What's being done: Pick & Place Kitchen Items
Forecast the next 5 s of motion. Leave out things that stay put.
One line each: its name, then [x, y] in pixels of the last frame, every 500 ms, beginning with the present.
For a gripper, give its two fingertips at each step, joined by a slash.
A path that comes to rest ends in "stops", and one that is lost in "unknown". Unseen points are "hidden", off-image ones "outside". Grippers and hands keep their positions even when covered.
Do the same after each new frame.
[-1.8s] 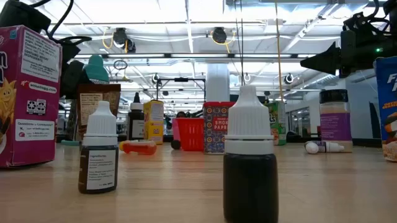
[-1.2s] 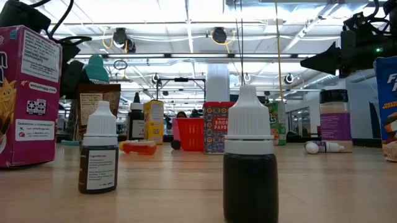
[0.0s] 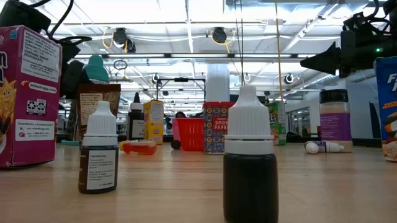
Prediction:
green Apple Jacks cereal box: [274, 124] [274, 124] [274, 124] [274, 124] [274, 124] [274, 124] [274, 124] [274, 124] [269, 119] [252, 98] [237, 86]
robot's left gripper: [104, 95]/[109, 94] [104, 95]/[109, 94] [104, 95]/[109, 94] [104, 95]/[109, 94] [104, 95]/[110, 94] [106, 92]/[111, 89] [106, 90]/[112, 86] [106, 90]/[112, 86] [106, 90]/[112, 86] [107, 89]/[112, 84] [107, 86]/[113, 81]
robot's right gripper: [300, 80]/[300, 80] [300, 76]/[300, 77] [299, 82]/[300, 82] [294, 96]/[301, 98] [289, 103]/[300, 105] [281, 110]/[292, 111] [276, 111]/[289, 112] [265, 114]/[277, 114] [265, 108]/[269, 109] [251, 85]/[254, 86] [239, 71]/[242, 72]

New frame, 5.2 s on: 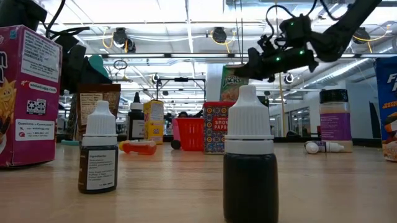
green Apple Jacks cereal box: [233, 86] [215, 102] [215, 115] hidden hidden hidden hidden hidden hidden hidden hidden
robot's left gripper: [107, 86]/[113, 81] [108, 85]/[114, 80] [108, 85]/[114, 80] [108, 85]/[114, 81] [108, 85]/[114, 81] [108, 85]/[114, 81] [108, 85]/[114, 81] [108, 86]/[114, 80] [111, 78]/[116, 71] [134, 65]/[139, 67] [150, 68]/[148, 75]
robot's right gripper: [234, 74]/[237, 76] [214, 88]/[216, 89] [215, 100]/[216, 100] [217, 101]/[219, 102] [217, 102]/[221, 102] [216, 103]/[221, 103] [218, 105]/[224, 104] [216, 100]/[224, 97] [211, 90]/[218, 88] [206, 90]/[213, 88] [207, 83]/[213, 81]

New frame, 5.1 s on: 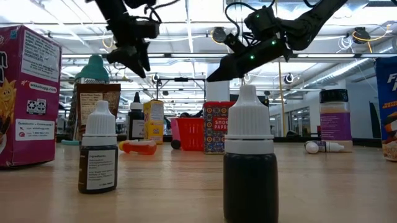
yellow Corn Pops cereal box: [153, 122] [153, 122] [153, 122] [154, 122] [155, 122] [156, 121] [155, 119] [166, 116] [177, 112] [189, 109] [189, 110]
robot's left gripper: [151, 71]/[146, 77] [155, 87]/[145, 93] [157, 94]/[147, 99] [162, 100]/[151, 106] [160, 103]/[151, 108] [155, 107]/[152, 108] [153, 105]/[153, 105] [165, 80]/[165, 80] [184, 79]/[184, 79] [184, 97]/[184, 98] [184, 98]/[184, 98]
robot's right gripper: [208, 81]/[214, 80] [210, 82]/[215, 80] [210, 82]/[215, 80] [210, 82]/[215, 80] [209, 82]/[214, 80] [209, 82]/[214, 80] [209, 82]/[215, 81] [209, 84]/[214, 83] [203, 81]/[208, 80] stops

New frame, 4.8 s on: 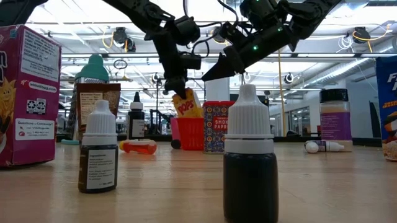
yellow Corn Pops cereal box: [189, 110] [188, 110] [192, 117] [195, 122] stops
robot's left gripper: [185, 97]/[185, 97] [184, 97]/[184, 99] [186, 93]/[187, 98] [184, 87]/[186, 92] [173, 63]/[174, 61] [156, 61]/[156, 57] [140, 86]/[140, 86] [141, 95]/[142, 97] [141, 81]/[142, 80] [139, 89]/[140, 89] [138, 103]/[139, 103]
robot's right gripper: [203, 82]/[207, 81] [201, 79]/[204, 78] [201, 80]/[204, 79] [202, 81]/[205, 80] [201, 79]/[203, 79] [200, 76]/[201, 76] stops

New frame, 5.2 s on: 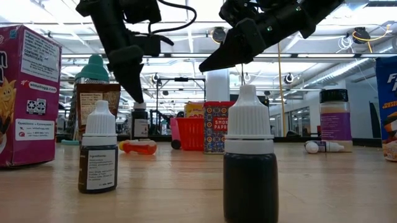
dark bottle with black nozzle: [140, 121] [140, 121] [138, 121] [147, 105] [172, 72] [187, 58] [193, 53] [199, 49] [208, 38] [243, 16] [283, 1]
robot's left gripper: [142, 103]/[143, 104] [145, 109]/[146, 109] [144, 112]/[145, 113] [147, 98]/[148, 98] [177, 57]/[179, 53] [187, 46]/[189, 41] [194, 38]/[196, 32] [196, 35]/[198, 29] [187, 39]/[192, 27] [170, 32]/[174, 21] [167, 20]/[172, 5]
robot's right gripper: [201, 73]/[201, 75] [201, 74]/[201, 75] [201, 74]/[201, 75] [202, 75]/[203, 78] [196, 63]/[197, 68] [193, 58]/[196, 64] [190, 49]/[193, 55] [192, 54]/[193, 56] [199, 49]/[200, 51] [228, 7]/[225, 13] outside

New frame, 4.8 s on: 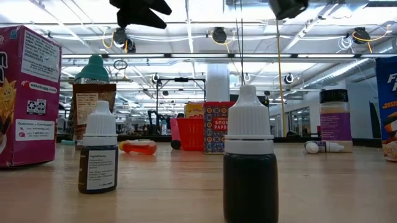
robot's left gripper: [168, 26]/[172, 13] [173, 16]/outside [187, 3]/outside outside stops

